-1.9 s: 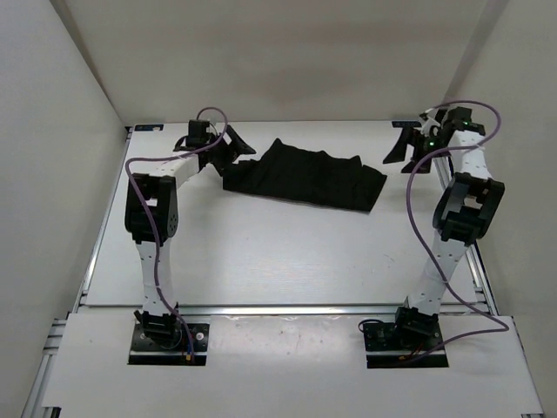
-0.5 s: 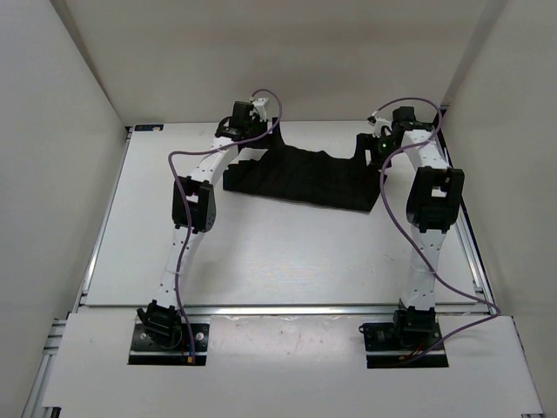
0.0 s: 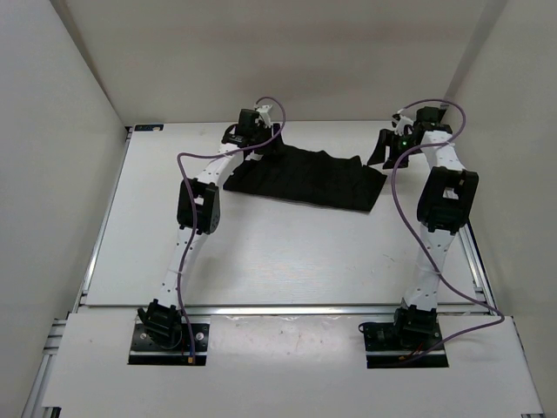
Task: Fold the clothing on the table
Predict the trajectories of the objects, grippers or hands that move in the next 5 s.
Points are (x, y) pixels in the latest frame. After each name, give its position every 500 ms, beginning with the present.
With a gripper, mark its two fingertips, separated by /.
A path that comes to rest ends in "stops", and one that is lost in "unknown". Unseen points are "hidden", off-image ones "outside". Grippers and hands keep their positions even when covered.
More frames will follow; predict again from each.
black pleated skirt: (306, 177) (308, 177) (309, 177) (309, 177) (312, 174) (313, 187) (313, 208) (314, 224) (311, 232) stops
robot's left gripper: (273, 151)/(286, 151) (280, 149)/(281, 149) (283, 149)/(283, 149) (283, 148)/(283, 148) (288, 141)/(289, 141) (288, 139)/(289, 139) (279, 189)/(279, 189) (275, 209)/(277, 210) (253, 176)/(275, 178) (261, 198)/(281, 204) (274, 193)/(291, 198)
robot's right gripper: (367, 164)/(381, 167) (357, 163)/(372, 167) (355, 157)/(365, 162) (354, 164)/(354, 164) (354, 157)/(354, 157) (360, 155)/(360, 155) (362, 178)/(362, 178) (370, 205)/(370, 205) (353, 208)/(353, 208) stops

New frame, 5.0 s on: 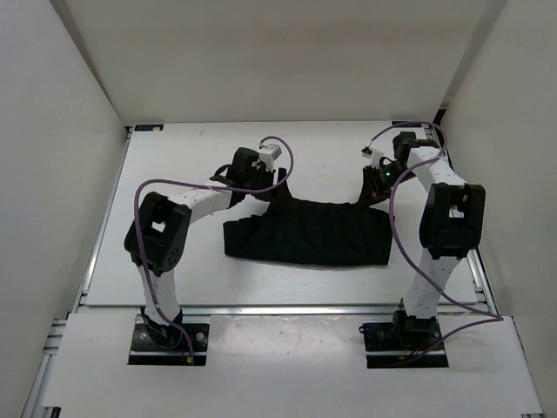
black pleated skirt: (311, 232) (311, 232) (311, 232) (312, 228) (310, 226) (300, 233) (298, 235) stops
robot's left gripper: (274, 193)/(291, 198) (269, 192)/(286, 197) (272, 198)/(284, 201) (279, 196)/(279, 196) (272, 198)/(272, 198) (243, 249)/(243, 249) (241, 236)/(241, 236) (242, 218)/(242, 218) (243, 213)/(243, 213) (236, 220)/(240, 218) (242, 182)/(258, 176)
robot's right gripper: (357, 207)/(357, 207) (356, 206)/(356, 206) (356, 206)/(356, 206) (358, 206)/(358, 206) (363, 211)/(363, 211) (359, 241)/(359, 241) (360, 232)/(360, 232) (355, 218)/(355, 218) (352, 211)/(352, 211) (349, 210)/(356, 209) (363, 189)/(363, 189)

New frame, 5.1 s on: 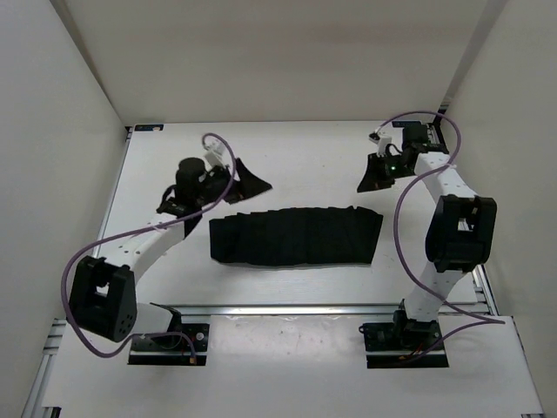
robot's left gripper: (256, 191)/(270, 187) (257, 245)/(258, 244) (253, 243)/(254, 242) (264, 208)/(264, 208) (250, 225)/(250, 225) (254, 197)/(254, 197) (282, 227)/(301, 238) (282, 234)/(301, 244) (287, 232)/(305, 239) stops
robot's right gripper: (356, 191)/(356, 191) (333, 230)/(333, 230) (337, 231)/(337, 231) (319, 204)/(319, 204) (297, 228)/(297, 228) (314, 207)/(316, 206) (372, 235)/(388, 248) (362, 246)/(373, 265) (353, 244)/(363, 262) (351, 232)/(358, 247) (362, 235)/(362, 235)

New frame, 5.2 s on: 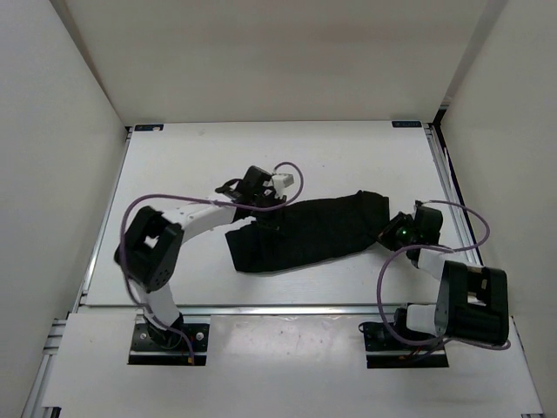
black pleated skirt: (307, 233) (303, 232) (293, 225) (285, 228) (284, 227) (282, 225) (276, 223) stops
robot's left gripper: (288, 232)/(288, 232) (274, 255)/(274, 255) (284, 247)/(284, 247) (287, 245)/(287, 245) (259, 216)/(259, 216) (246, 256)/(246, 256) (262, 251)/(262, 251) (232, 249)/(232, 249) (249, 237)/(249, 237) (269, 227)/(274, 222) (263, 251)/(275, 228)
robot's right gripper: (370, 232)/(370, 232) (358, 224)/(358, 224) (319, 216)/(319, 216) (302, 239)/(302, 239) (306, 231)/(306, 231) (301, 226)/(301, 226) (290, 224)/(290, 224) (271, 262)/(275, 233) (305, 200)/(311, 191) (312, 205)/(321, 197) (318, 200)/(328, 194)

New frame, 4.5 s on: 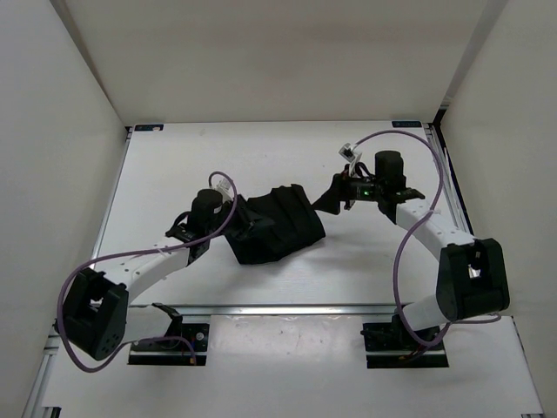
black pleated skirt: (277, 226) (277, 226) (277, 226) (277, 226) (277, 225) (272, 220) (257, 228) (267, 228) (297, 208) (298, 234) (302, 207)
robot's left gripper: (269, 227)/(274, 222) (263, 251)/(275, 228) (261, 259)/(273, 236) (267, 246)/(278, 224) (273, 234)/(274, 233) (283, 205)/(283, 205) (277, 209)/(277, 209) (309, 205)/(309, 205) (291, 206)/(291, 206) (288, 238)/(288, 238) (338, 165)/(338, 165)
robot's right gripper: (312, 205)/(321, 197) (318, 200)/(328, 194) (324, 198)/(334, 194) (326, 202)/(337, 197) (329, 202)/(339, 198) (331, 202)/(341, 198) (329, 203)/(339, 199) (331, 207)/(336, 204) (333, 207)/(339, 205) (328, 212)/(334, 209) (352, 197)/(357, 199)

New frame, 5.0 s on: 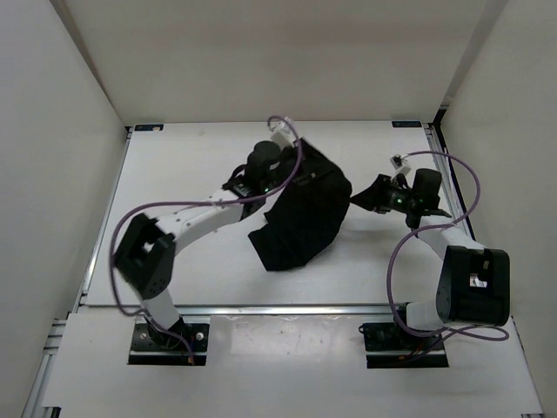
black pleated skirt: (302, 207) (309, 213) (302, 215) (289, 225) (276, 236) (272, 239) stops
robot's left gripper: (334, 167)/(334, 167) (349, 196)/(349, 196) (313, 196)/(313, 196) (292, 221)/(292, 221) (250, 252)/(255, 248) (226, 229)/(233, 216) (276, 250)/(283, 246) (269, 256)/(276, 252) (256, 207)/(256, 207) (250, 230)/(250, 230) (278, 204)/(278, 204)
robot's right gripper: (349, 198)/(355, 199) (365, 197)/(370, 199) (363, 197)/(369, 200) (361, 200)/(367, 202) (357, 204)/(364, 205) (334, 210)/(334, 210) (300, 231)/(300, 231) (294, 241)/(294, 241) (288, 192)/(288, 192) (279, 222)/(279, 222) (295, 224)/(295, 224)

